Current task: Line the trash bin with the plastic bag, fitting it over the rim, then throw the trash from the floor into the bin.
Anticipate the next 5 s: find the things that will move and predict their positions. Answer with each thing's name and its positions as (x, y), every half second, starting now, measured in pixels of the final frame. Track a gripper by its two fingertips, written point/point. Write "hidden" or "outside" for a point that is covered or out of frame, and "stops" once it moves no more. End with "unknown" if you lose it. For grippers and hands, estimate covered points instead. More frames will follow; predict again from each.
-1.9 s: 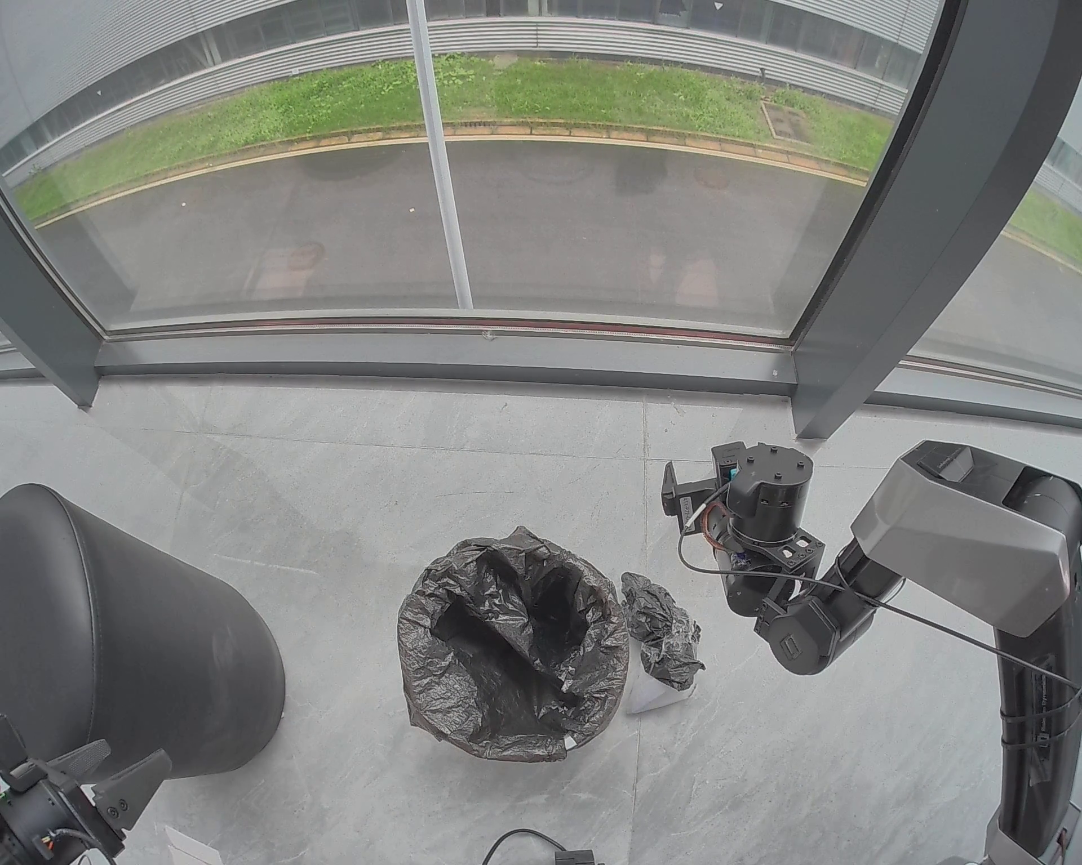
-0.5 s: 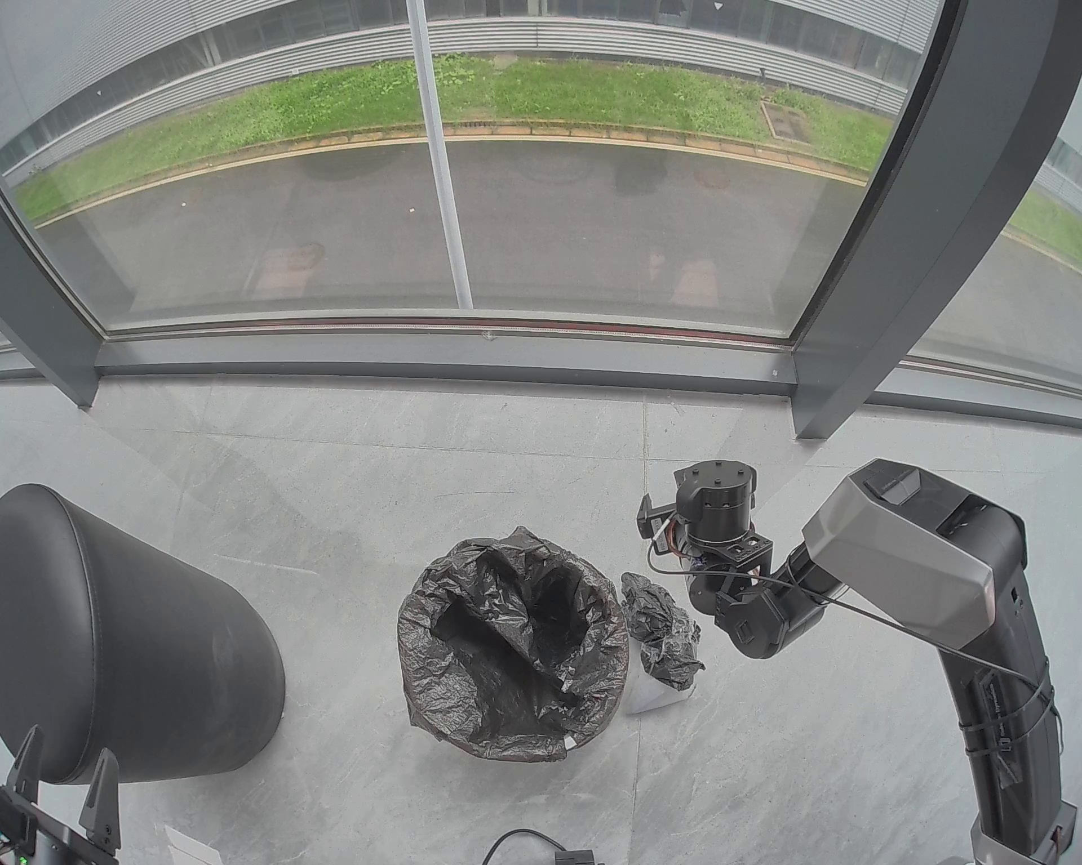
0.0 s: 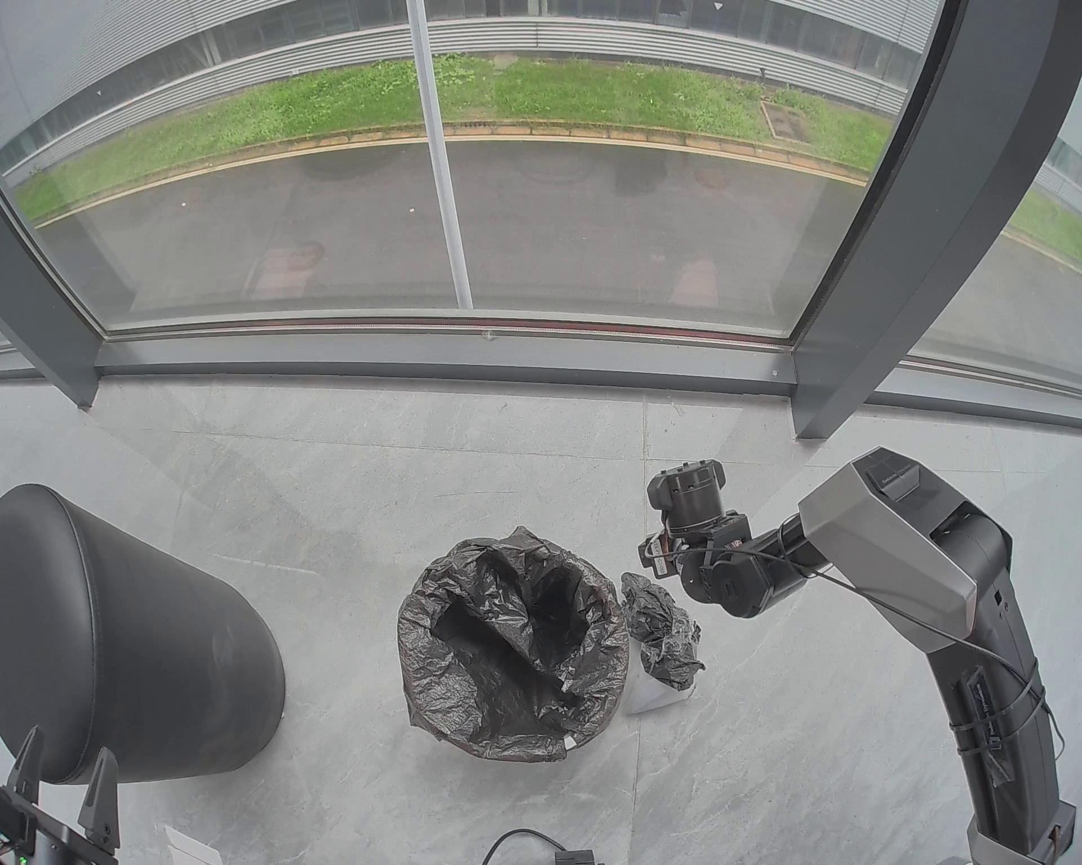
crumpled black and white plastic trash: (661, 644) (661, 644) (661, 644) (661, 644) (661, 644) (662, 645) (667, 649) (670, 650) (672, 612) (673, 524) (677, 449)
robot's right gripper: (654, 542)/(724, 522) (638, 538)/(710, 535) (638, 569)/(708, 563) (633, 565)/(703, 561) (639, 583)/(708, 576) (642, 608)/(710, 598) (654, 620)/(700, 613) (675, 618)/(679, 617) (682, 590)/(686, 590) (691, 479)/(695, 479) (660, 376)/(665, 376)

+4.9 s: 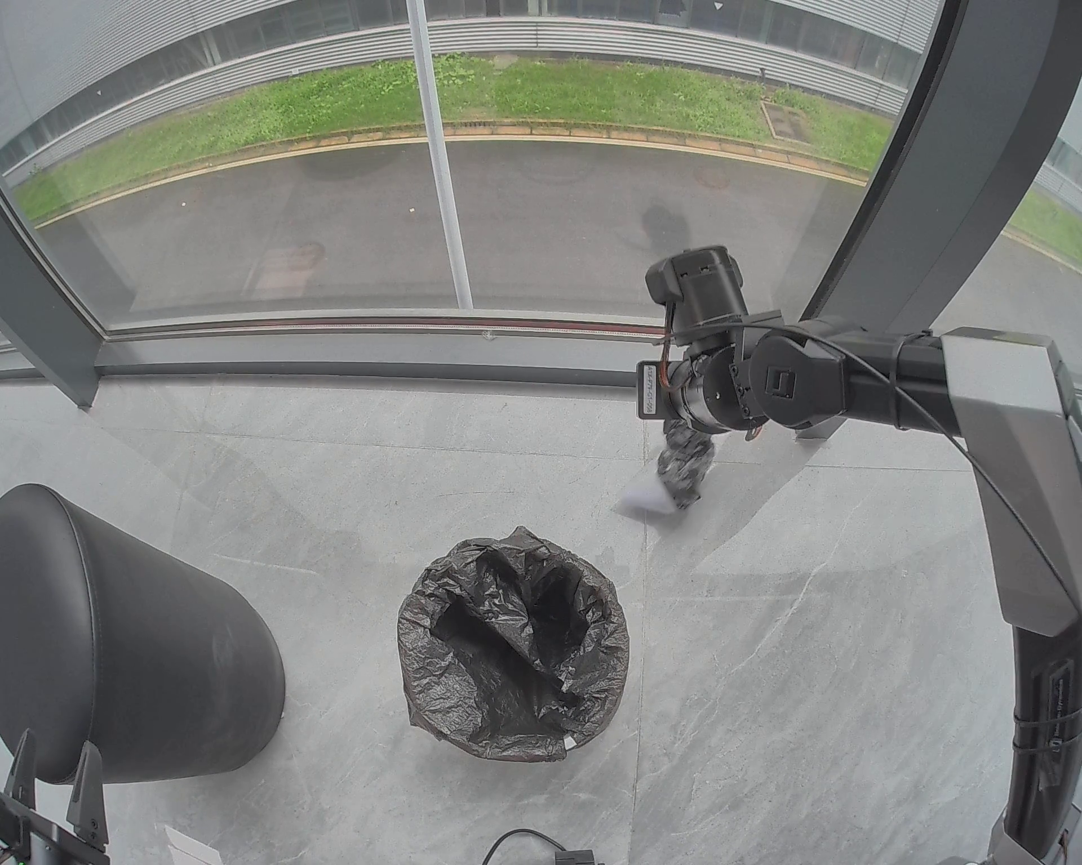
crumpled black and white plastic trash: (675, 454) (685, 427) (685, 427) (685, 427) (685, 427) (681, 427) (651, 429) (642, 446) (648, 478) (651, 497) (651, 497)
robot's right gripper: (674, 393)/(679, 393) (649, 355)/(654, 355) (672, 375)/(732, 379) (652, 451)/(729, 447) (655, 471)/(730, 465) (656, 469)/(730, 464) (657, 470)/(731, 465) (656, 471)/(730, 466) (649, 492)/(722, 485) (659, 646)/(719, 618) (648, 591)/(713, 566)

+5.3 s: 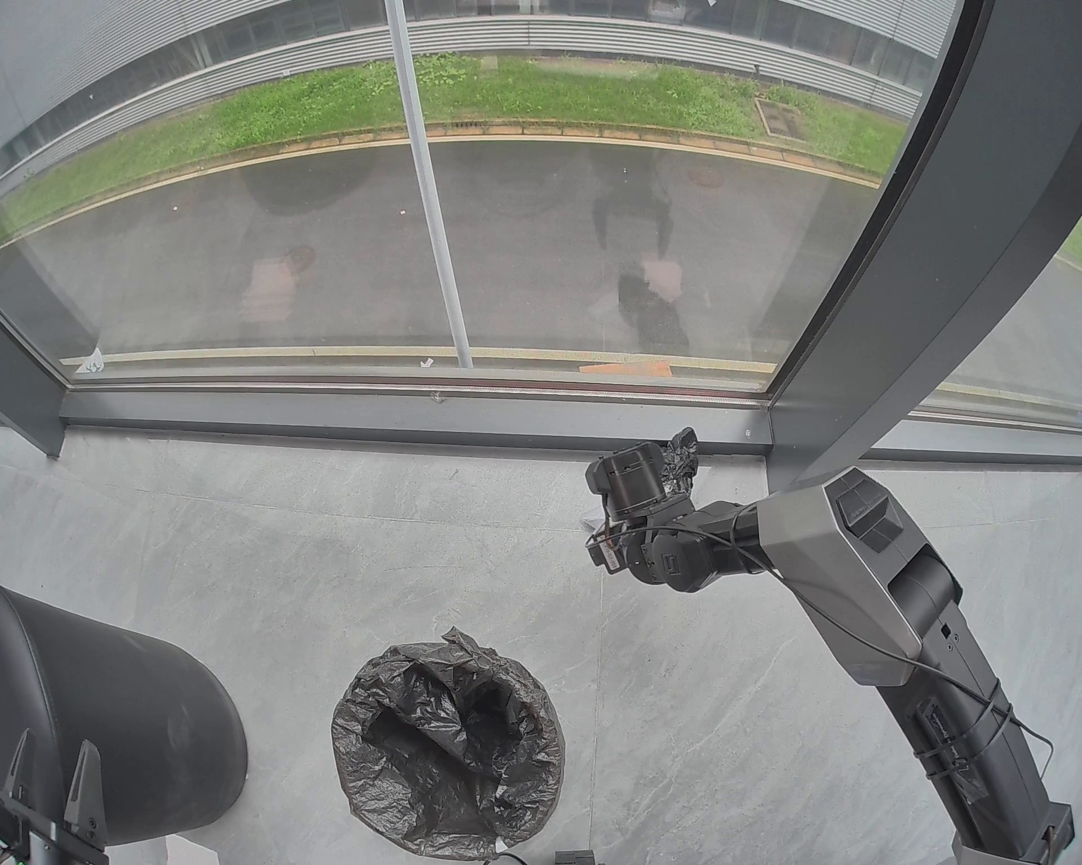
crumpled black and white plastic trash: (651, 497) (651, 497) (651, 497) (651, 497) (651, 497) (656, 506) (661, 517) (667, 525) (666, 523) (636, 504) (562, 462)
robot's right gripper: (606, 541)/(673, 511) (592, 526)/(654, 487) (623, 519)/(685, 483) (634, 517)/(695, 481) (639, 514)/(700, 479) (633, 520)/(694, 486) (630, 562)/(687, 525) (646, 563)/(696, 532) (670, 552)/(673, 550) (642, 528)/(645, 525) (544, 478)/(548, 474)

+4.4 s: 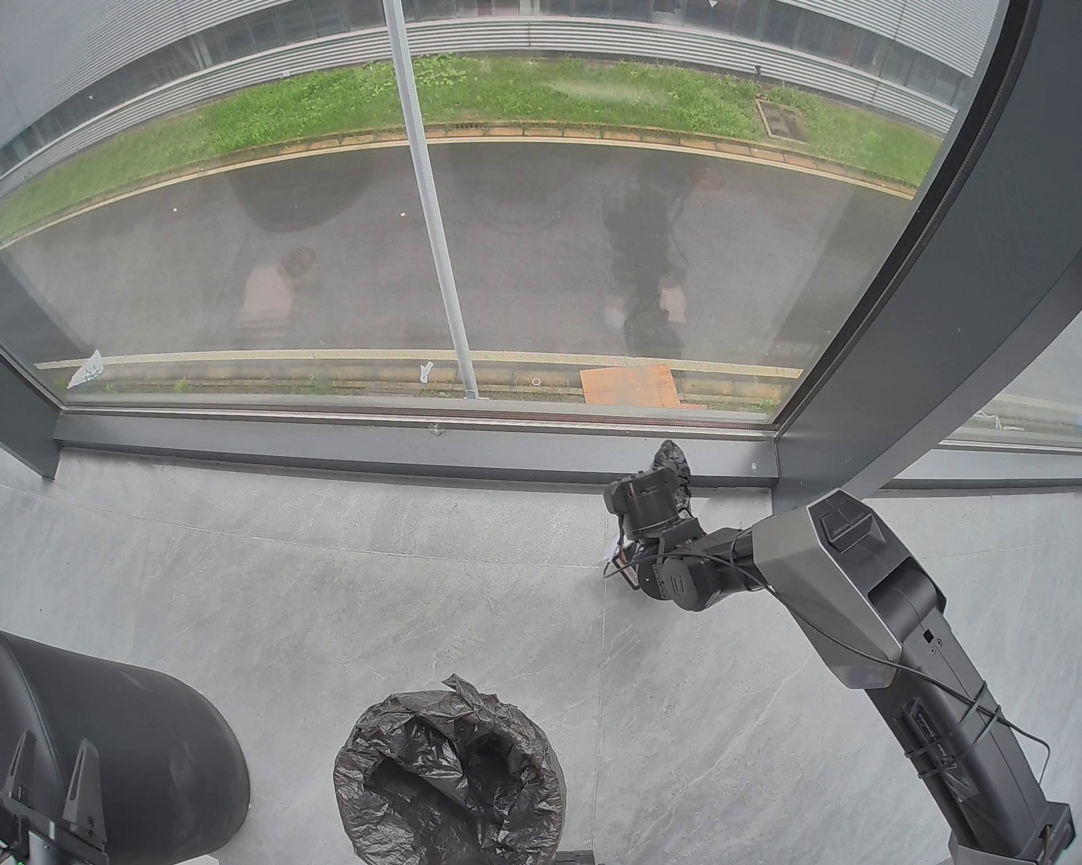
crumpled black and white plastic trash: (651, 512) (577, 471) (502, 429) hidden hidden hidden hidden hidden hidden hidden hidden
robot's right gripper: (655, 538)/(658, 535) (556, 487)/(561, 483) (485, 475)/(489, 470) (535, 552)/(539, 547) (674, 645)/(679, 638) (652, 748)/(658, 741) (643, 724)/(650, 718) (620, 718)/(626, 712) (615, 719)/(622, 713) (592, 718)/(598, 713) (581, 712)/(587, 708)

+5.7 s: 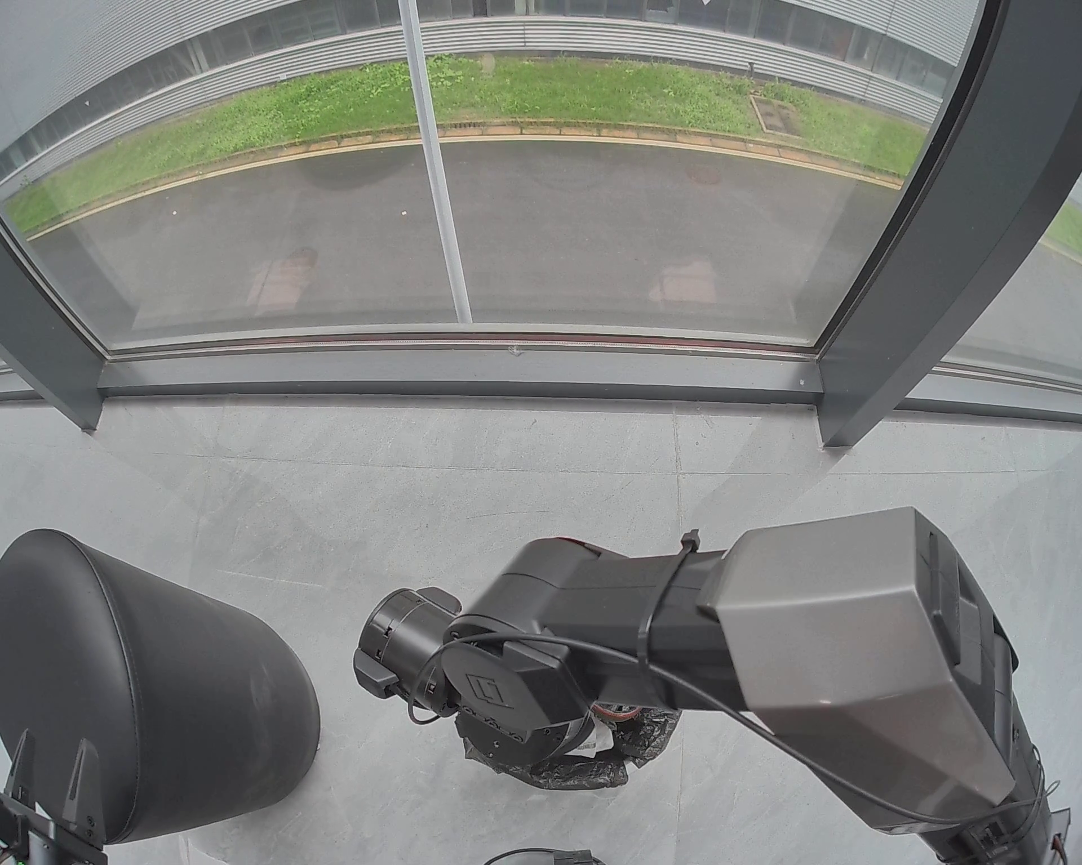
robot's right gripper: (573, 696)/(578, 692) (535, 724)/(619, 664) (686, 659)/(773, 588) (832, 574)/(895, 530) (741, 489)/(813, 449) (567, 497)/(660, 449) (446, 679)/(546, 623) (482, 672)/(576, 627) (503, 699)/(596, 668) (517, 686)/(604, 660) (518, 691)/(600, 667)

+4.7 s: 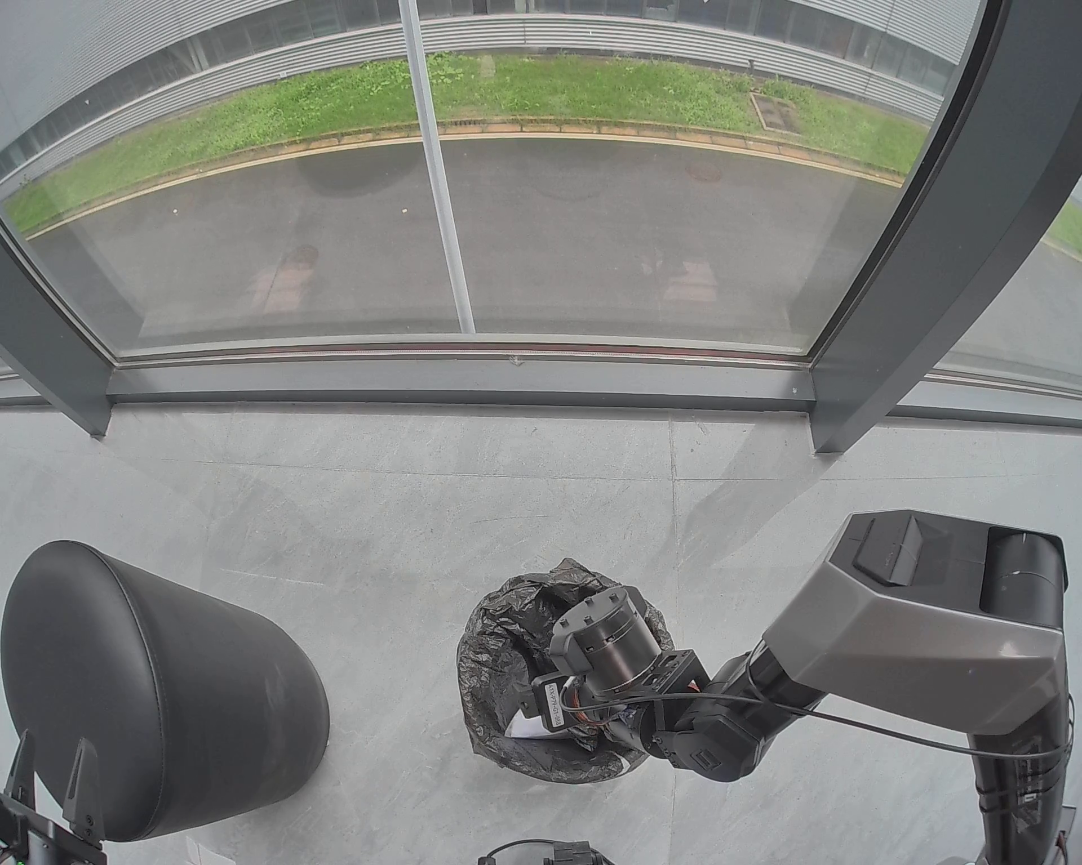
crumpled black and white plastic trash: (573, 696) (573, 696) (579, 684) (581, 680) stops
robot's right gripper: (519, 684)/(604, 659) (520, 684)/(600, 658) (527, 665)/(602, 638) (535, 671)/(609, 644) (515, 688)/(596, 660) (517, 661)/(595, 636) (526, 662)/(603, 639) (545, 610)/(633, 588) (685, 466)/(785, 459) (1002, 351)/(1071, 368) outside

